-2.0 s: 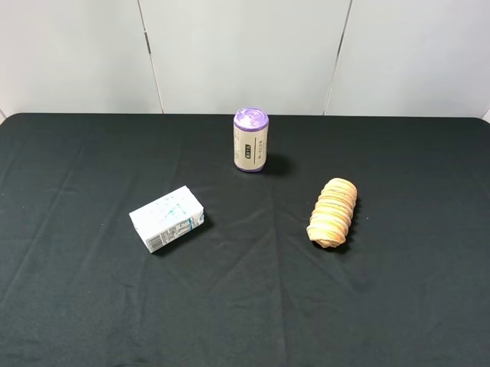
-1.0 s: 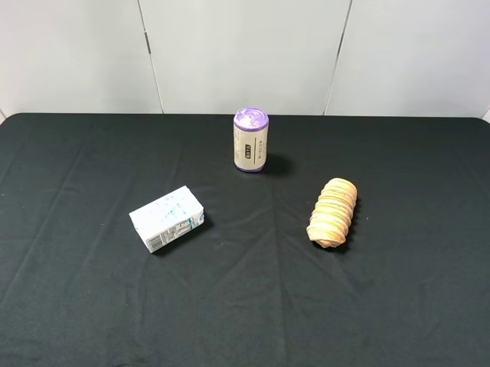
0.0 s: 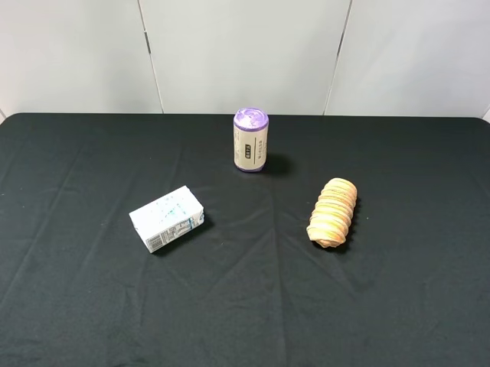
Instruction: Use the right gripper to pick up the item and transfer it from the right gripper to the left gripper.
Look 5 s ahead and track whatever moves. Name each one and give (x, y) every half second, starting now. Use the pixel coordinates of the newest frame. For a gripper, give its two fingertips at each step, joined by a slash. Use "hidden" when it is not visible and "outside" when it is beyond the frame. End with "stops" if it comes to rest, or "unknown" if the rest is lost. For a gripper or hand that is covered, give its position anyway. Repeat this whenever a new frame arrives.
ridged bread roll: (332, 213) (332, 213) (332, 213) (332, 213) (332, 213) (332, 213) (332, 213) (332, 213) (339, 203) (362, 178) (387, 163)
right gripper: outside (379, 132)/(446, 119) (346, 166)/(411, 152) (315, 196)/(376, 184) (309, 211)/(368, 200) (306, 228)/(359, 217) (308, 233)/(350, 225) (318, 227)/(342, 221) (328, 218)/(347, 211) (353, 199)/(367, 189) (381, 188)/(394, 177)

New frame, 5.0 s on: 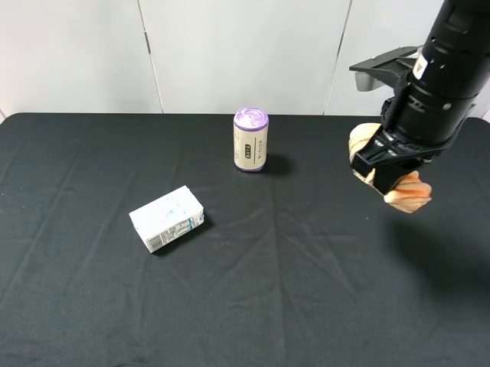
ridged bread roll: (388, 167) (377, 123) (356, 128) (309, 149) (285, 158) (283, 160) (273, 172) (267, 176) (266, 177) (268, 179) (267, 187)
left gripper: outside outside outside outside outside (66, 181)/(24, 203) (113, 112)/(91, 163) (189, 103)/(163, 160) (250, 118)/(219, 173) (247, 146)/(231, 166) (242, 153)/(232, 163)
right gripper: (382, 192)/(395, 180) (369, 149)/(384, 138) (353, 154)/(366, 144) (319, 178)/(332, 163) (309, 188)/(317, 173) (307, 190)/(316, 175) (297, 204)/(306, 187) (291, 210)/(300, 193) (289, 210)/(299, 193) (289, 210)/(299, 193) (283, 227)/(307, 184)

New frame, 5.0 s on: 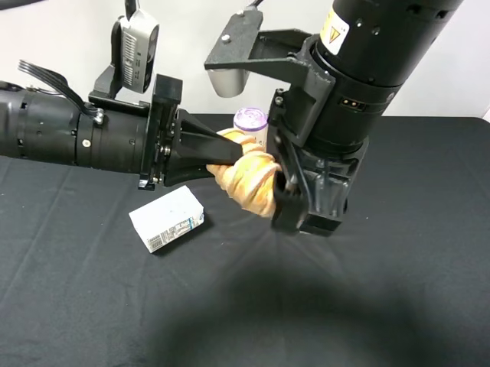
ridged bread roll: (266, 187) (267, 191) (268, 193) (268, 195) (268, 196) (268, 196) (268, 196) (269, 197) (284, 155) (246, 122) (135, 123)
left gripper: (242, 153)/(232, 163) (240, 154)/(231, 163) (240, 154)/(231, 163) (241, 154)/(231, 163) (242, 154)/(232, 163) (242, 154)/(232, 163) (242, 154)/(232, 163) (243, 154)/(233, 164) (257, 109)/(244, 117) (234, 77)/(220, 85) (135, 85)/(122, 83)
right gripper: (283, 229)/(308, 183) (284, 236)/(322, 178) (312, 188)/(360, 141) (440, 298)/(464, 200) (466, 313)/(488, 214) outside outside outside outside outside outside

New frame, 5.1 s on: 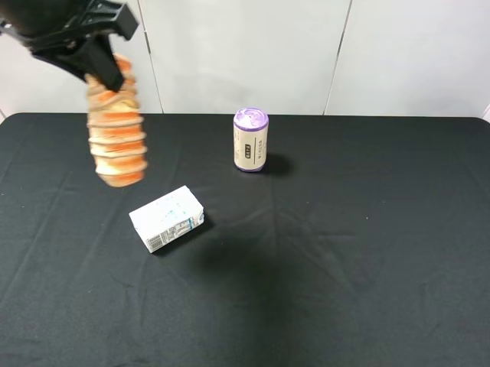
ridged bread roll: (116, 123) (91, 140) (115, 138) (140, 148) stops
left gripper: (119, 86)/(106, 83) (97, 107)/(84, 104) (121, 111)/(110, 108) (145, 120)/(129, 117) (157, 123)/(121, 118) (150, 98)/(95, 89) (124, 46)/(58, 36) outside outside outside outside

